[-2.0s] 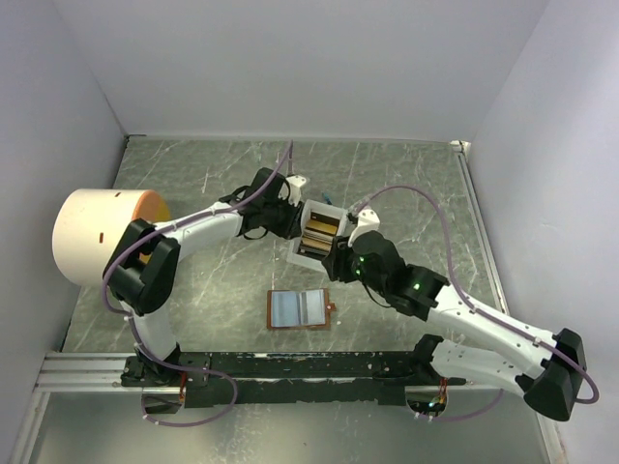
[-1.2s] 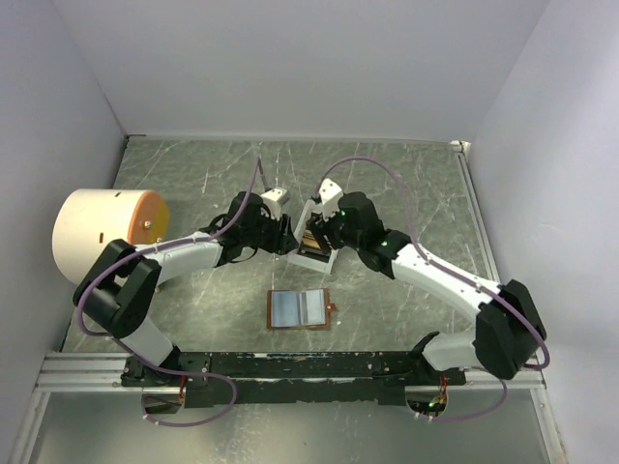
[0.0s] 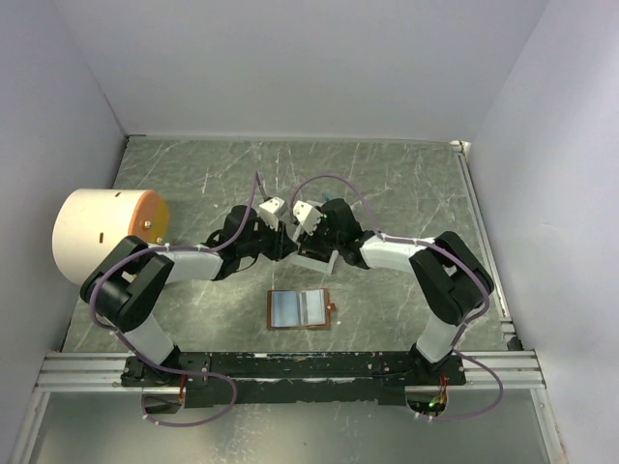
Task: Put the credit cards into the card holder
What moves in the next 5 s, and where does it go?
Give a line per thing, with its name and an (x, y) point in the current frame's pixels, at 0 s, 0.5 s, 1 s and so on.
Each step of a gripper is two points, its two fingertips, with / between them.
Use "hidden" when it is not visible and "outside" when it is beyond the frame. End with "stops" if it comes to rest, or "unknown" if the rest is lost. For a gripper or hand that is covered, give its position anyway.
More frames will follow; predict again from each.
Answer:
robot's right gripper: (313, 242)/(322, 227) (319, 232)/(328, 219) (320, 229)/(329, 216) (322, 224)/(334, 211) (322, 223)/(333, 209) (322, 221)/(330, 211) (319, 220)/(327, 209) (321, 217)/(326, 209) stops

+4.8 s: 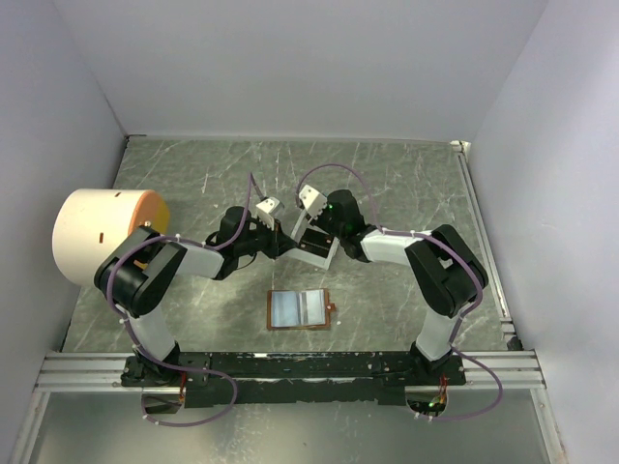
black credit card: hidden hidden hidden hidden hidden (332, 206) (342, 234) (332, 269) (308, 299) (308, 305) (308, 305)
robot's left gripper: (297, 245)/(297, 245) (297, 245)/(297, 245) (298, 244)/(298, 244) (298, 244)/(298, 244) (298, 238)/(303, 240) (288, 223)/(296, 225) (272, 235)/(278, 236) (264, 280)/(266, 280) (273, 298)/(273, 298) (272, 307)/(272, 307) (272, 308)/(272, 308)
robot's right gripper: (323, 216)/(328, 210) (324, 216)/(328, 210) (324, 214)/(328, 209) (325, 212)/(327, 209) (324, 209)/(325, 208) (331, 204)/(332, 204) (350, 227)/(351, 227) (338, 263)/(339, 264) (310, 294)/(310, 294) (311, 301)/(312, 301) (310, 300)/(311, 300)

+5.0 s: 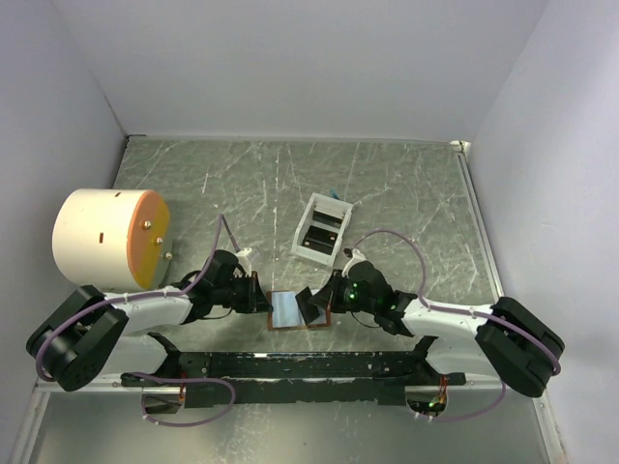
black credit card: (308, 305) (308, 305) (309, 305) (309, 305) (308, 305) (308, 305) (306, 305) (305, 306) (304, 307) (298, 308) (295, 309)
robot's right gripper: (310, 300)/(311, 300) (312, 301)/(312, 301) (312, 301)/(313, 301) (311, 301)/(312, 301) (310, 301)/(311, 301) (311, 300)/(311, 300) (310, 299)/(310, 299) (308, 300)/(316, 301) (304, 301)/(314, 303) (296, 305)/(306, 305) (295, 307)/(304, 306)

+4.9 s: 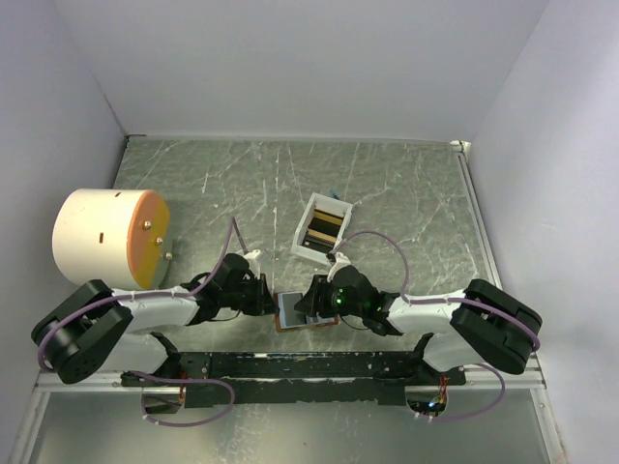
gold credit card with black stripe: (327, 218) hidden hidden hidden hidden hidden hidden hidden hidden hidden (310, 213)
robot's left gripper: (278, 309)/(278, 309) (268, 292)/(273, 293) (257, 276)/(263, 277) (247, 278)/(253, 279) (245, 277)/(251, 278) (244, 277)/(251, 278) (244, 277)/(251, 278) (244, 277)/(251, 279) (244, 278)/(251, 279) (245, 278)/(252, 280) (255, 280)/(261, 280)
robot's right gripper: (295, 307)/(304, 306) (292, 277)/(302, 274) (320, 222)/(330, 217) (320, 219)/(329, 211) (325, 215)/(333, 207) (327, 213)/(334, 206) (330, 214)/(335, 207) (332, 211)/(336, 206) (332, 207)/(335, 204) (326, 208)/(326, 207) (314, 209)/(315, 209)

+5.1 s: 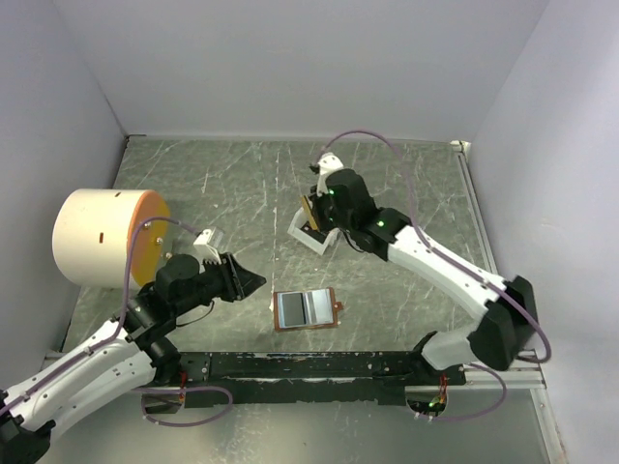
gold credit card with black stripe: (310, 213) (296, 255) (288, 265) (285, 270) (286, 274) (288, 286) (289, 303) (291, 308) stops
robot's left gripper: (259, 278)/(265, 278) (263, 267)/(269, 267) (271, 264)/(276, 265) (274, 267)/(276, 267) (279, 272)/(279, 272) (281, 286)/(281, 286) (284, 299)/(284, 299) (286, 305)/(286, 305) stops
robot's right gripper: (312, 213)/(313, 212) (306, 255)/(306, 255) (298, 265)/(298, 265) (295, 268)/(295, 269) (296, 275)/(297, 276) (313, 281)/(326, 284) (325, 297)/(337, 297) (322, 306)/(330, 305) stops

